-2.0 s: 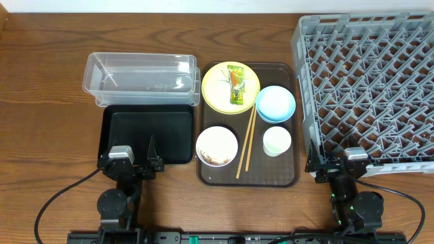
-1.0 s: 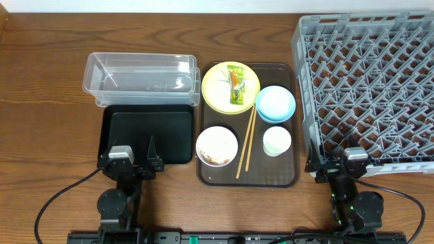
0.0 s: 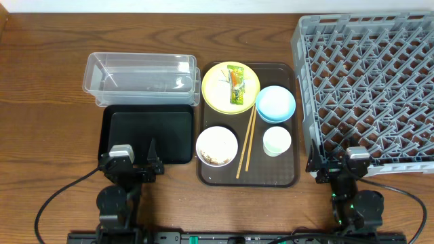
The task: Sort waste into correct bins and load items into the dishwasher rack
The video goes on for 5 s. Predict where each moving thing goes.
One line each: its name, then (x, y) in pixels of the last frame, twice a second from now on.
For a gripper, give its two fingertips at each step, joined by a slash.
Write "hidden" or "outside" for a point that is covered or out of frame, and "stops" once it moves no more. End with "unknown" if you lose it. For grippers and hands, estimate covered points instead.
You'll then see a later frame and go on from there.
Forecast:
green snack wrapper: (236, 85) (236, 85) (236, 85) (236, 84) (238, 81) (240, 77) (225, 73) (170, 71) (166, 83) stops
crumpled white napkin: (229, 89) (229, 89) (229, 89) (229, 89) hidden hidden hidden (229, 89) (229, 89) (230, 87) (225, 80)
robot's left gripper: (118, 143)/(153, 141) (116, 143)/(152, 139) (129, 115)/(164, 111) (181, 58)/(214, 64) (224, 84)/(244, 91) (233, 97)/(236, 98) (222, 78)/(223, 78) (158, 83)/(162, 81) (192, 68)/(209, 67) (217, 90)/(234, 95) (224, 100)/(224, 100)
robot's right gripper: (313, 141)/(349, 139) (316, 129)/(354, 130) (315, 123)/(353, 124) stops

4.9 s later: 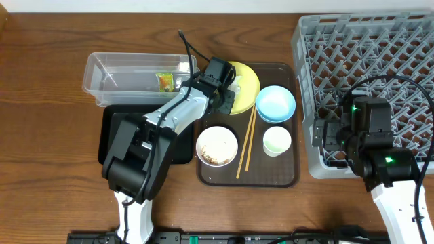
crumpled white napkin: (231, 86) (201, 56) hidden (147, 82) (147, 82) (147, 82) (147, 82) hidden (147, 82) stops
pale pink bowl: (217, 146) (217, 146) (217, 146) (217, 146) (217, 146) (215, 144) (206, 136) (179, 127) (173, 135) (169, 131) (164, 127)
leftover rice: (216, 150) (216, 150) (216, 150) (216, 150) (216, 150) (215, 148) (205, 140) (175, 132) (163, 145) stops
robot's left gripper: (223, 100)/(225, 100) (196, 73)/(197, 73) (143, 73)/(161, 67) (190, 102)/(208, 101) (229, 138)/(244, 140) (236, 147)/(237, 147) (228, 135)/(229, 135) (192, 125)/(193, 125) (174, 127)/(174, 127) (162, 119)/(162, 119) (154, 117)/(154, 117)

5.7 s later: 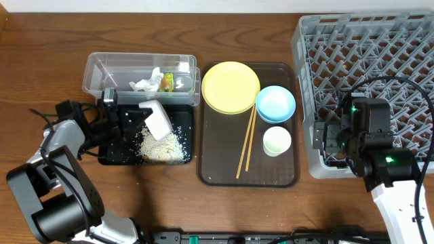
pale pink bowl: (157, 120) (188, 128) (220, 135) (227, 136) stops
white cup: (277, 141) (277, 141) (277, 141) (275, 140) (272, 139) (262, 126) (247, 95) (258, 104) (261, 105) (271, 100) (318, 108)
robot's left gripper: (151, 111)/(151, 111) (200, 128)/(200, 128) (239, 147)/(240, 147) (243, 125)/(255, 132) (259, 132)/(271, 137) (256, 123)/(256, 123) (237, 89)/(238, 89) (251, 108)/(252, 108) (252, 109)/(252, 109) (223, 116)/(238, 113) (170, 119)/(195, 121)
robot's right gripper: (316, 127)/(354, 128) (316, 127)/(354, 128) (316, 127)/(354, 128) (316, 127)/(354, 128) (316, 127)/(354, 128) (316, 120)/(353, 121) (266, 130)/(284, 113) (262, 124)/(265, 97) (263, 121)/(264, 102) (272, 107)/(282, 96) (340, 109)/(361, 110)

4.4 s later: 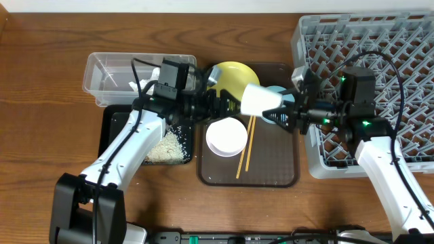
white cup: (261, 101) (310, 105) (354, 121) (367, 127) (371, 129) (370, 134) (369, 133) (370, 131) (371, 129) hidden hidden
light blue bowl: (275, 104) (275, 104) (275, 104) (275, 104) (275, 104) (275, 104) (275, 104) (275, 104) (275, 104) (280, 97) (285, 88)
robot's left gripper: (233, 112)/(245, 109) (177, 119)/(201, 121) (163, 117)/(189, 119) (163, 118)/(189, 118) (162, 118)/(189, 118) (162, 118)/(189, 118) (143, 135)/(172, 131) (126, 139)/(155, 128) stops
robot's right gripper: (265, 111)/(272, 98) (322, 107)/(341, 105) (364, 121)/(385, 127) (362, 122)/(383, 128) (376, 125)/(395, 134) (359, 126)/(388, 139) (358, 92)/(387, 101) (281, 92)/(307, 88) (274, 100)/(298, 97) (282, 112)/(292, 111) (296, 100)/(296, 100)

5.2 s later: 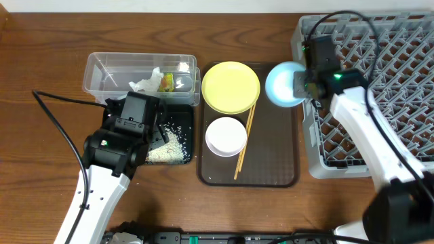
pale pink bowl: (227, 136) (227, 136) (227, 136) (227, 136) (227, 136) (227, 136) (227, 136) (227, 136) (226, 137) (246, 109) (317, 43)
light blue bowl: (288, 84) (319, 53) (351, 21) (353, 21) (347, 28) (338, 31) (326, 41) (320, 50) (320, 52) (320, 52) hidden
wooden chopstick: (243, 142) (243, 142) (243, 142) (243, 142) (243, 142) (243, 142) (243, 142) (243, 142) (243, 142) (249, 143) (257, 144)
wooden chopstick: (248, 136) (248, 136) (248, 136) (248, 136) (248, 136) (248, 136) (248, 136) (248, 136) (248, 136) (256, 137) (276, 141)
robot's left gripper: (126, 139)/(155, 128) (126, 138)/(155, 127) (126, 138)/(155, 127) (126, 138)/(155, 127) (127, 138)/(155, 127) (127, 138)/(155, 127) (127, 138)/(155, 127) (126, 140)/(154, 129) (115, 148)/(142, 133) stops
robot's right gripper: (311, 81)/(311, 81) (371, 13)/(371, 13) (377, 15)/(377, 15) (363, 26)/(363, 26) (359, 27)/(359, 27) (350, 32)/(350, 32) (330, 57)/(337, 56) (284, 71)/(303, 65) (241, 132)/(254, 128) (253, 121)/(253, 121) (350, 28)/(350, 28)

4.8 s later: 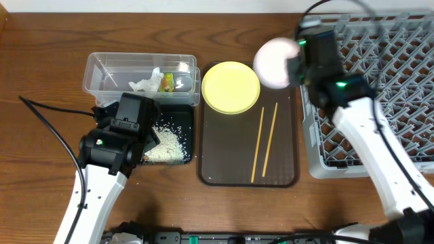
pale pink bowl: (279, 63) (374, 14) (395, 26) (377, 38) (358, 39) (355, 43) (353, 46) stops
wooden chopstick: (270, 140) (285, 143) (289, 143) (288, 143) (288, 143) (288, 143) (288, 143) (288, 143) (289, 144) (294, 132) (308, 102)
robot's right gripper: (302, 58)/(302, 58) (399, 16)/(399, 16) (406, 29)/(406, 29) (395, 37)/(395, 37) (371, 43)/(377, 41) (357, 51)/(377, 48) (288, 104)/(306, 102) (276, 147)/(290, 147) (285, 154)/(291, 154) (289, 154)/(289, 154) (303, 107)/(303, 107)

